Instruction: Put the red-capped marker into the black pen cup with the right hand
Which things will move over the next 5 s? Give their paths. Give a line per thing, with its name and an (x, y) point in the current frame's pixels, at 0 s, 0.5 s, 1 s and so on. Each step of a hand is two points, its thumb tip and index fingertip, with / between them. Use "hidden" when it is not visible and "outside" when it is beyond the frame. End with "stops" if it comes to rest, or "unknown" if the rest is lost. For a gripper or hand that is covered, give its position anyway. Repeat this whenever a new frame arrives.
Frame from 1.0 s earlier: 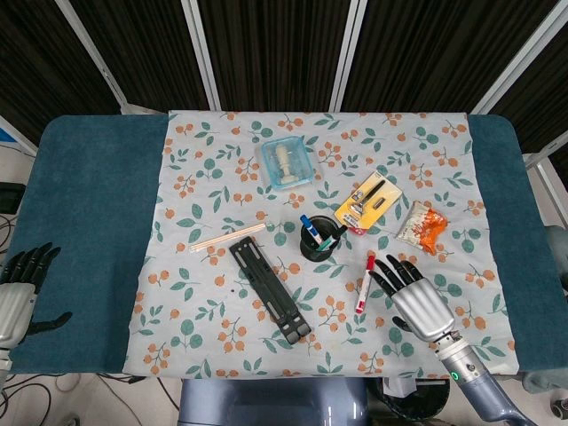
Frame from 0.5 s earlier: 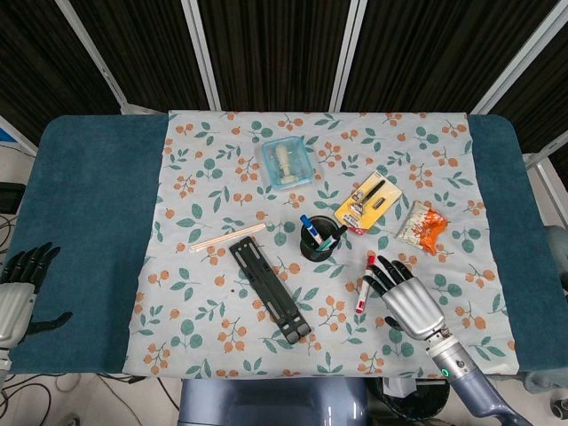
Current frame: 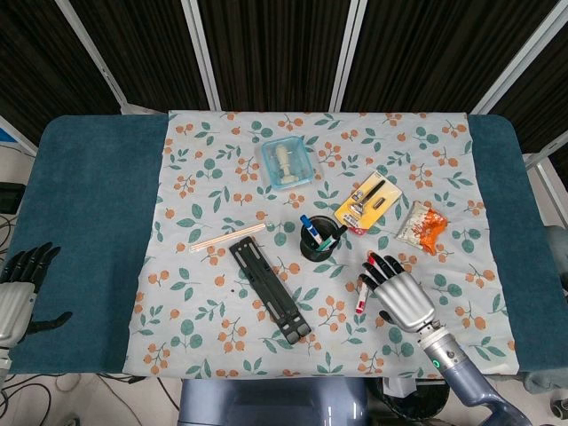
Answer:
red-capped marker: (366, 284) (366, 284) (366, 284) (366, 284) (375, 288) (374, 289) (361, 278) (345, 248) (315, 236) (312, 227) (326, 226)
right robot hand: (380, 311)/(359, 276) (375, 305)/(358, 278) (367, 302)/(350, 277) (367, 299)/(353, 279) (366, 298)/(355, 282) (363, 297)/(355, 284) (351, 283)/(348, 270) (335, 251)/(341, 239) (304, 237)/(312, 225) (302, 227)/(308, 218) (315, 224)/(326, 215)

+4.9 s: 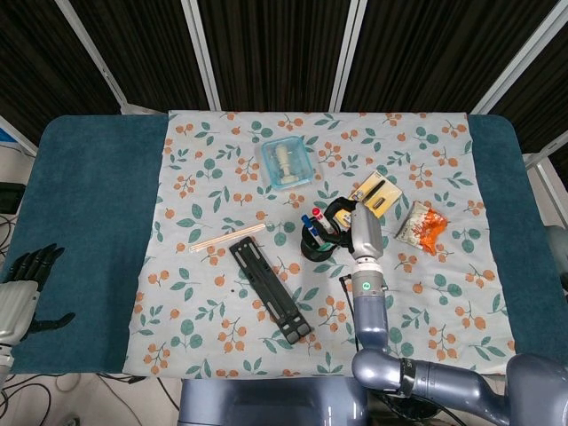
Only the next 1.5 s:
right robot hand: (315, 224)/(326, 216) (316, 223)/(327, 213) (317, 223)/(330, 204) (324, 229)/(343, 188)

